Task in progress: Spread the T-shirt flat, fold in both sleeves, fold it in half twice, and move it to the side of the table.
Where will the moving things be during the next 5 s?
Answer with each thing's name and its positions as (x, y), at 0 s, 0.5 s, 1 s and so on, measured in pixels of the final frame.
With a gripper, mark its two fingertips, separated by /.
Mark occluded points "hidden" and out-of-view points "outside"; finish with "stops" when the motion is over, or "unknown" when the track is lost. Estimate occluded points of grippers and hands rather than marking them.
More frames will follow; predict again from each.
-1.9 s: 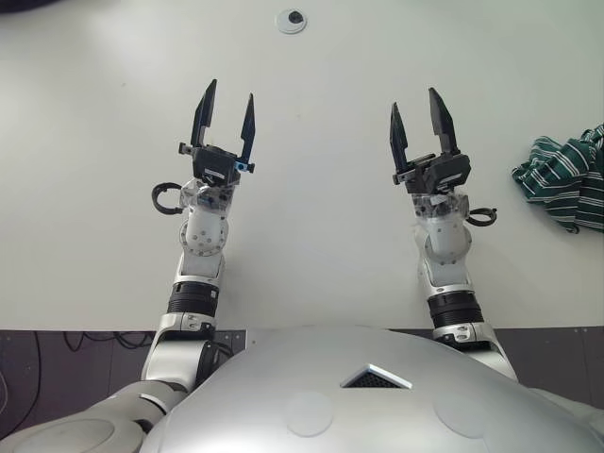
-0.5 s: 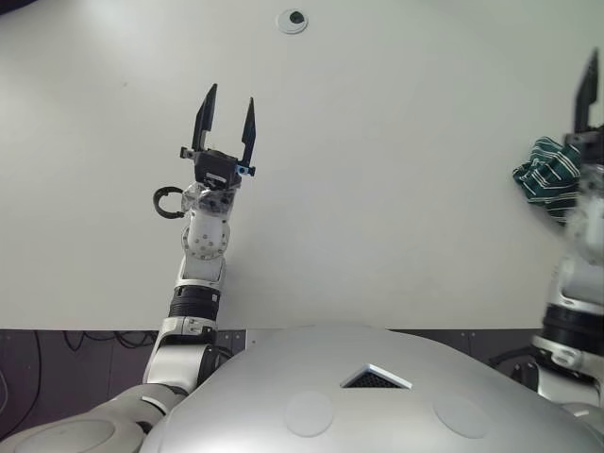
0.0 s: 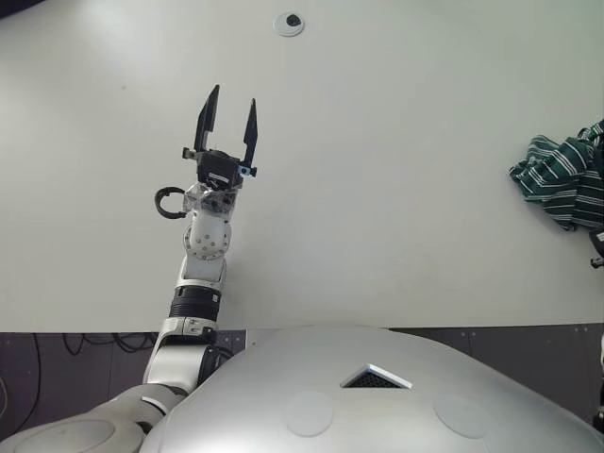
green striped T-shirt: (574, 177) (500, 129) (501, 131) (501, 131) (420, 139) (391, 158) (381, 179) (378, 182) (375, 180) (366, 178) (341, 171)
left gripper: (218, 84)/(254, 98) (227, 81)/(262, 95) (227, 80)/(262, 94) (227, 79)/(262, 93) (223, 94)/(249, 96) (268, 106)/(292, 115) (326, 116)/(350, 137) (339, 123)/(361, 145) (337, 131)/(348, 144) (317, 131)/(320, 137) (271, 133)/(270, 143)
right gripper: (595, 184)/(602, 170) (477, 179)/(505, 160) (503, 149)/(536, 125) (513, 138)/(540, 115) (423, 148)/(432, 120) (388, 169)/(392, 140) (372, 191)/(376, 163) (367, 192)/(372, 165) (365, 190)/(370, 163) (363, 187)/(368, 160) (408, 162)/(427, 129)

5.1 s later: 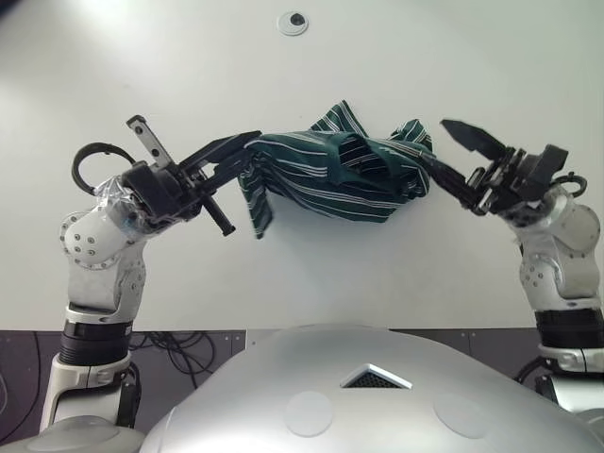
green striped T-shirt: (335, 170) (328, 169) (321, 169) (314, 168) (314, 170) (311, 160) (307, 149) (336, 34) (367, 7) (328, 118) (338, 220)
left gripper: (261, 133)/(259, 144) (248, 121)/(247, 136) (235, 109)/(236, 127) (223, 97)/(225, 118) (225, 105)/(227, 123) (217, 81)/(220, 99) (209, 55)/(212, 74) outside outside (223, 128)/(223, 135) (242, 297)/(241, 305)
right gripper: (419, 156)/(442, 122) (409, 171)/(425, 146) (399, 187)/(409, 170) (389, 202)/(393, 194) (385, 216)/(394, 196) (404, 182)/(412, 168) (427, 147)/(430, 138) outside outside (438, 146)/(440, 138) (424, 316)/(424, 307)

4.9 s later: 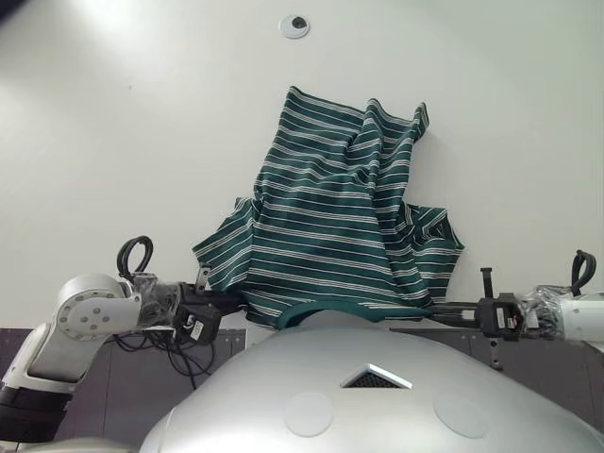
green striped T-shirt: (338, 220) (338, 221) (338, 219) (315, 204) (301, 192) (324, 207) (332, 212) (318, 200) (307, 196) stops
left gripper: (245, 298)/(245, 303) (227, 293)/(226, 315) (283, 158)/(289, 176) (266, 97)/(275, 112) (245, 85)/(255, 100) (227, 99)/(237, 112) (286, 64)/(296, 81) (274, 85)/(281, 96) (244, 105)/(249, 112) (260, 125)/(269, 142) (266, 250)/(263, 274)
right gripper: (425, 314)/(425, 308) (423, 322)/(423, 302) (417, 250)/(421, 230) (408, 195)/(417, 177) (381, 170)/(387, 156) (408, 221)/(412, 205) (417, 236)/(420, 218) (423, 240)/(425, 222) (428, 239)/(430, 223) (417, 217)/(426, 199) (415, 227)/(422, 209)

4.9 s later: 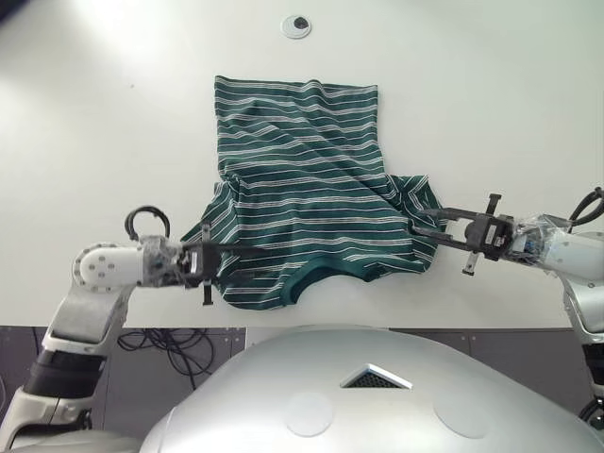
green striped T-shirt: (310, 197) (306, 194) (304, 202) (302, 207) (304, 206) (312, 196) (327, 175) (327, 174) (325, 174) (322, 175) (327, 172)
left gripper: (272, 250)/(269, 275) (243, 251)/(240, 273) (236, 265)/(234, 288) (233, 274)/(231, 298) (242, 266)/(242, 288) (249, 257)/(250, 278) (209, 229)/(218, 243) (197, 220)/(207, 230) (207, 219)/(213, 229) (210, 212)/(212, 220) (267, 207)/(271, 213)
right gripper: (412, 228)/(419, 210) (427, 222)/(435, 204) (418, 213)/(426, 196) (405, 200)/(412, 183) (371, 167)/(378, 151) (355, 130)/(362, 115) (389, 60)/(400, 44) (399, 34)/(414, 15) (405, 45)/(422, 26) (413, 57)/(430, 39) (444, 115)/(460, 101)

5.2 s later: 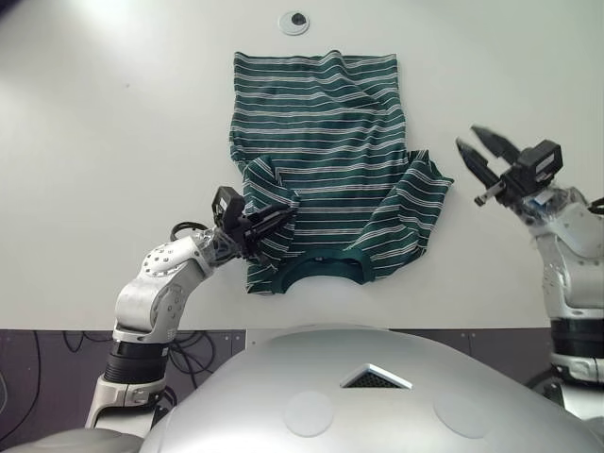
green striped T-shirt: (329, 171) (329, 171) (329, 171) (327, 170) (321, 169) (318, 169) (317, 168) (316, 168) (316, 168) (316, 168) (315, 178)
left gripper: (290, 205)/(294, 210) (284, 195)/(293, 206) (282, 192)/(293, 206) (281, 192)/(293, 206) (281, 190)/(293, 204) (274, 190)/(285, 205) (254, 192)/(265, 211) (241, 203)/(250, 227) (254, 253)/(252, 278) (272, 270)/(266, 290) (269, 282)/(267, 289)
right gripper: (457, 139)/(472, 126) (439, 194)/(446, 184) (430, 215)/(433, 208) (412, 210)/(415, 203) (370, 204)/(373, 198) (352, 200)/(355, 193) (376, 187)/(378, 178) (393, 191)/(395, 177) (382, 258)/(383, 232) (365, 274)/(366, 254) (374, 277)/(375, 270)

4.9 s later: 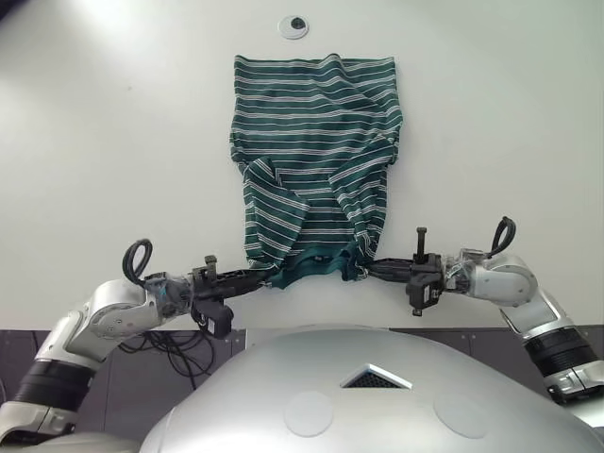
green striped T-shirt: (316, 167) (312, 223) (307, 181) (305, 178) (303, 175) (311, 184) (293, 180) (290, 180) (289, 179) (289, 176) (301, 224)
left gripper: (273, 273)/(271, 279) (254, 320)/(254, 329) (233, 147)/(236, 155) (261, 172)/(264, 187) (289, 197)/(292, 219) (243, 172)/(247, 187) (221, 161)/(228, 181) (229, 205)/(235, 232) (249, 225)/(248, 249) (255, 228)/(253, 240) (248, 280)/(249, 292)
right gripper: (361, 270)/(362, 264) (426, 304)/(426, 295) (383, 135)/(387, 126) (367, 153)/(372, 137) (350, 171)/(358, 147) (346, 248)/(351, 231) (375, 224)/(382, 197) (367, 233)/(370, 197) (346, 233)/(348, 203) (340, 221)/(341, 209) (369, 256)/(369, 248)

